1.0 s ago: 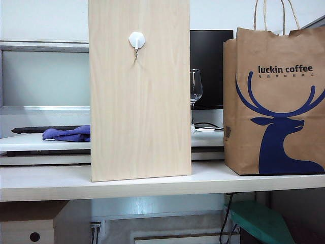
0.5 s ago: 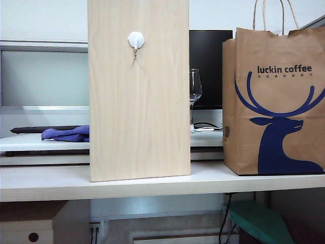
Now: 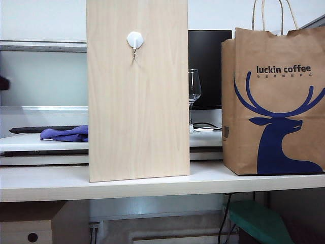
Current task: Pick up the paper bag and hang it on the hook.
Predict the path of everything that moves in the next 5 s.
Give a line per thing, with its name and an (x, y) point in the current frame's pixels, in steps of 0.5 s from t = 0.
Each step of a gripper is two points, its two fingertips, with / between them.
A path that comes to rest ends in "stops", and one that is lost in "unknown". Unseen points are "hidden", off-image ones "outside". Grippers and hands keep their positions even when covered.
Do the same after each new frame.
brown paper bag: (279, 102) (279, 102) (279, 102) (280, 101) (263, 87) (189, 125) (153, 146) (142, 156) (131, 158) (131, 178) (139, 188)
robot's right gripper: outside outside outside (261, 16)/(262, 17) outside outside outside (121, 7)/(123, 8) outside (108, 38)/(110, 39) (116, 56)/(117, 57)

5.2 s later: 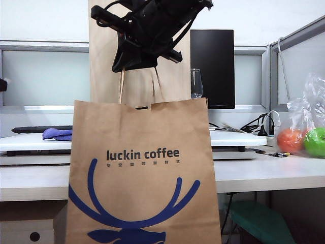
brown paper bag: (144, 193) (143, 196) (142, 199) stops
robot's left gripper: (8, 88)/(8, 88) (8, 88)/(8, 88) (8, 88)/(8, 88) outside outside stops
robot's right gripper: (117, 67)/(118, 68) (113, 71)/(121, 75) (114, 74)/(129, 80) (114, 1)/(131, 18) outside outside outside outside outside outside outside

